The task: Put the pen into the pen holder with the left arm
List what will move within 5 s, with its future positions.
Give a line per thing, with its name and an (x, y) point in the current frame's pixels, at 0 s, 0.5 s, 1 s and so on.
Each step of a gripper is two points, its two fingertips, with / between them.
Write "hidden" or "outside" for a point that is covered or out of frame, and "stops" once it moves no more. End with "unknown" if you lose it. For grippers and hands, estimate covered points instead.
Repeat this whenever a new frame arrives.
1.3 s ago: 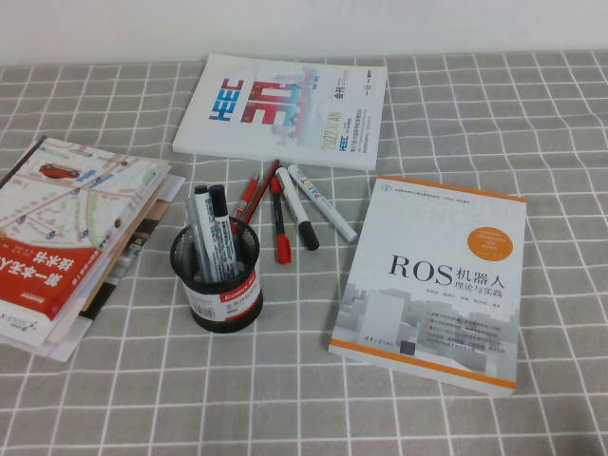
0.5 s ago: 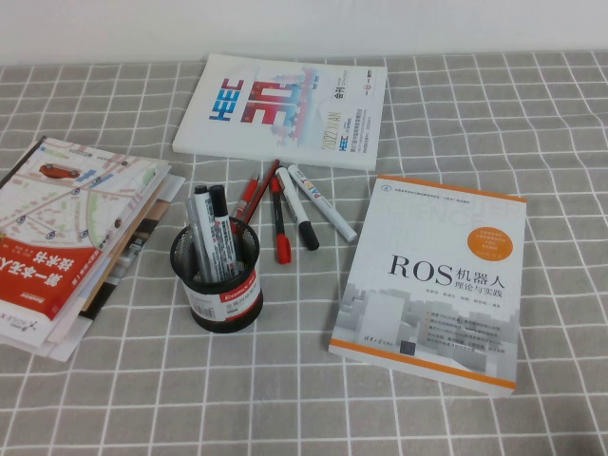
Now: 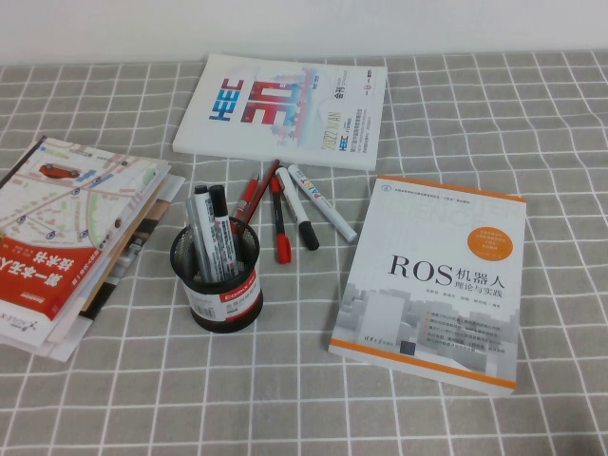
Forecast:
red pen with silver tip: (242, 207) (242, 207) (242, 207) (242, 207) (242, 207) (242, 207) (242, 207) (242, 207) (242, 207) (241, 207) (228, 128)
robot's left gripper: outside outside (47, 203)/(47, 203) (162, 125)/(162, 125) (221, 142)/(221, 142) (231, 183)/(231, 183) (220, 184)/(234, 188) (220, 193)/(236, 198) (227, 209)/(242, 214) (229, 214)/(239, 218) (232, 186)/(237, 188)

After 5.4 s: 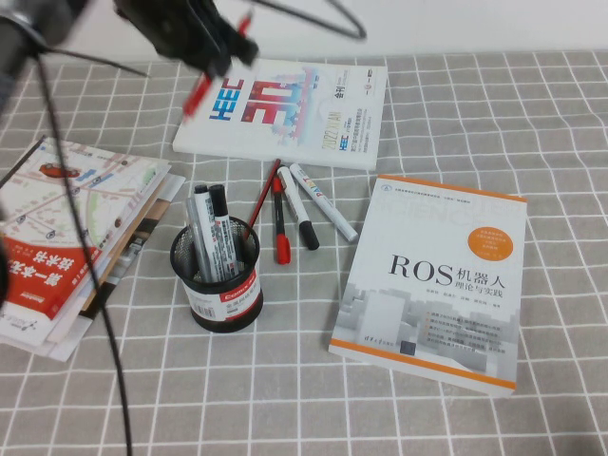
red pen with silver tip: (218, 65) (129, 67) (41, 68) (59, 152) (156, 175) (213, 199) (225, 205) (230, 221) (237, 237) (240, 243) (240, 243)
robot's left gripper: (216, 64)/(222, 66) outside (39, 64)/(50, 67) (48, 168)/(57, 170) (170, 179)/(177, 182) (212, 207)/(218, 209) (224, 208)/(229, 210) (226, 226)/(232, 228) (211, 221)/(238, 228) (124, 194)/(124, 194) outside

